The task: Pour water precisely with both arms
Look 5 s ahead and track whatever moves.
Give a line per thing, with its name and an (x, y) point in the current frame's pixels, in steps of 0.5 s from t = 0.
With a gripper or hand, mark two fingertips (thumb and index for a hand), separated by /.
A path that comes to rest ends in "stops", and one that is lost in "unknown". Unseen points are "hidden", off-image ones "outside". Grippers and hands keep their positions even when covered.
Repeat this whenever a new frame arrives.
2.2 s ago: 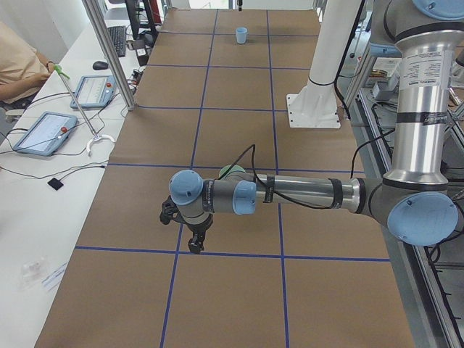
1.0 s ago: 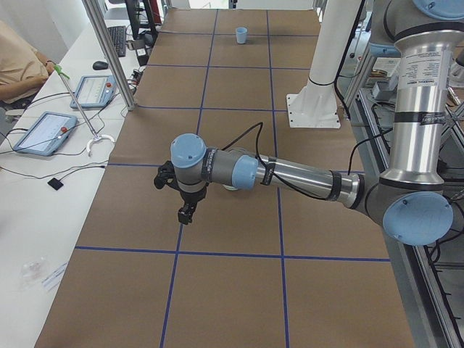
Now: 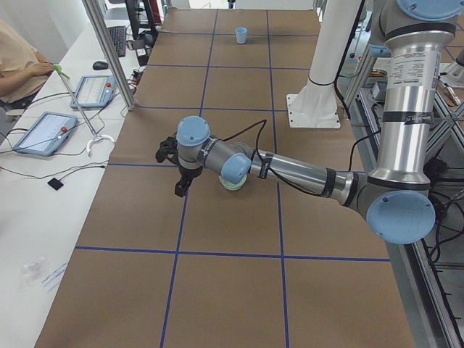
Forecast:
pale green bowl: (233, 178) (233, 178) (233, 178) (233, 177) (233, 177) (233, 176) (231, 160) (229, 141) (230, 116) (230, 105) (229, 104)
robot's left gripper: (183, 194)/(196, 174) (204, 190)/(212, 171) (218, 186)/(223, 169) (222, 187)/(226, 176) (226, 187)/(228, 180) (228, 186)/(229, 181) (230, 168)/(230, 168) (224, 146)/(224, 146) (226, 118)/(226, 118) (227, 104)/(228, 104) (227, 105)/(227, 105)

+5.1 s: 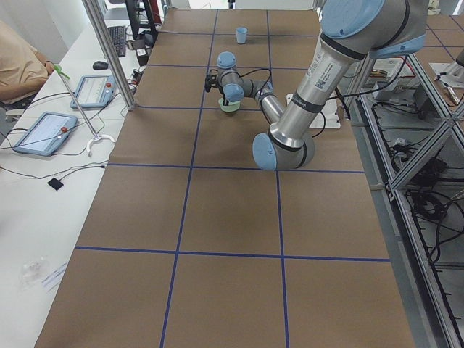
robot's left gripper: (227, 105)/(227, 104) (218, 107)/(220, 95) (207, 122)/(214, 109) (181, 168)/(195, 153) (173, 220)/(187, 200) (176, 228)/(189, 207) (178, 231)/(192, 209) stops
robot's right gripper: (231, 10)/(229, 5) (230, 10)/(228, 4) (229, 7)/(229, 2) (232, 8)/(233, 3) (233, 16)/(236, 11) (239, 21)/(243, 16) (240, 28)/(247, 22) (241, 30)/(248, 25) (243, 35)/(250, 30) (244, 38)/(252, 32) (243, 41)/(251, 35)

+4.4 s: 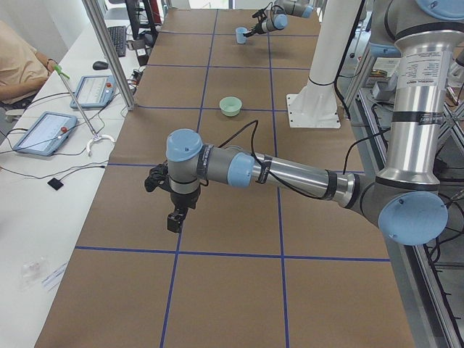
light blue cup: (241, 35) (241, 35) (240, 34) (240, 34) (239, 34) (239, 33) (235, 29) (227, 24) (219, 29) (215, 35) (219, 46)
robot's left gripper: (178, 231)/(192, 209) (178, 231)/(192, 209) (178, 232)/(192, 210) (178, 232)/(192, 211) (178, 232)/(192, 211) (178, 233)/(192, 211) (181, 236)/(194, 214) (197, 242)/(207, 218) (202, 248)/(211, 223) stops
robot's right gripper: (244, 36)/(252, 31) (243, 41)/(251, 35) (242, 39)/(250, 33) (237, 39)/(246, 34) (235, 39)/(243, 34) (233, 37)/(242, 32) (230, 31)/(237, 27) (222, 28)/(228, 24) (215, 32)/(219, 27) (210, 42)/(211, 36) (215, 53)/(213, 47)

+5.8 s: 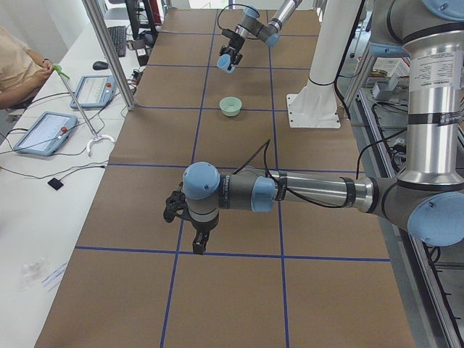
light blue cup: (226, 63) (226, 69) (227, 75) (227, 81) (228, 83) (228, 85) (228, 86) (230, 86) stops
human hand on the left: (49, 64)/(53, 67) (42, 62)/(48, 66) (36, 61)/(43, 65) (31, 60)/(38, 64) (31, 60)/(38, 64) (31, 60)/(38, 64) (31, 60)/(38, 64) (30, 58)/(37, 62) stops
robot's right gripper: (227, 72)/(220, 67) (231, 81)/(221, 77) (231, 87)/(221, 83) (232, 90)/(222, 86) (234, 93)/(224, 88) (234, 94)/(224, 89) (234, 94)/(224, 88) (235, 95)/(225, 89) stops

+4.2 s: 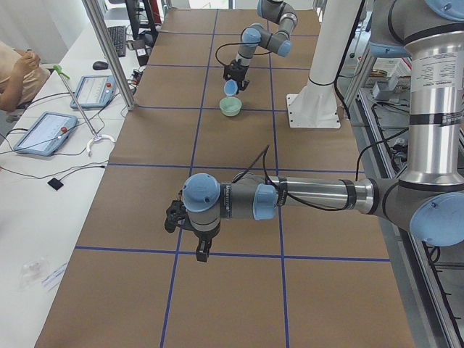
light blue cup: (231, 87) (232, 87) (233, 86) (229, 80) (223, 72) (214, 61) (210, 52) (214, 46) (216, 47) stops
human hand on the left: (29, 56)/(36, 59) (29, 57)/(36, 60) (30, 58)/(36, 61) (29, 58)/(36, 61) (29, 58)/(35, 61) (29, 58)/(35, 60) (29, 58)/(35, 61) (30, 59)/(36, 63) (31, 62)/(38, 65) stops
robot's right gripper: (236, 95)/(227, 89) (237, 95)/(227, 89) (239, 95)/(229, 89) (236, 92)/(227, 86) (220, 80)/(216, 73) (207, 68)/(207, 62) (206, 57)/(207, 51) (210, 51)/(212, 45) (213, 52)/(215, 46) (214, 52)/(216, 45) (214, 50)/(217, 43)

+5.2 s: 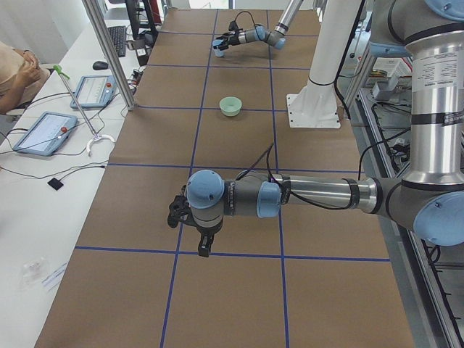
human hand on the left: (32, 65)/(38, 68) (33, 66)/(40, 69) (36, 67)/(42, 71) (39, 68)/(45, 73) (41, 70)/(48, 74) (42, 70)/(49, 73) (42, 70)/(49, 73) (42, 71)/(49, 74) stops
human hand on the right: (25, 56)/(31, 64) (27, 56)/(34, 64) (31, 59)/(38, 67) (35, 62)/(42, 69) (39, 65)/(45, 71) (40, 65)/(48, 71) (41, 65)/(48, 71) (43, 65)/(49, 71) (45, 67)/(50, 72) stops
robot's left gripper: (207, 250)/(214, 224) (207, 250)/(214, 223) (207, 250)/(214, 224) (206, 246)/(213, 220) (193, 224)/(200, 198) (181, 193)/(189, 171) (179, 168)/(187, 148) (195, 149)/(204, 132) (215, 136)/(219, 121) (229, 119)/(230, 106) (229, 115)/(228, 103)
robot's right gripper: (213, 49)/(216, 41) (211, 44)/(214, 36) (206, 41)/(208, 34) (202, 33)/(204, 27) (204, 24)/(204, 17) (211, 15)/(209, 8) (224, 13)/(221, 7) (226, 12)/(224, 7) (229, 13)/(227, 7) stops

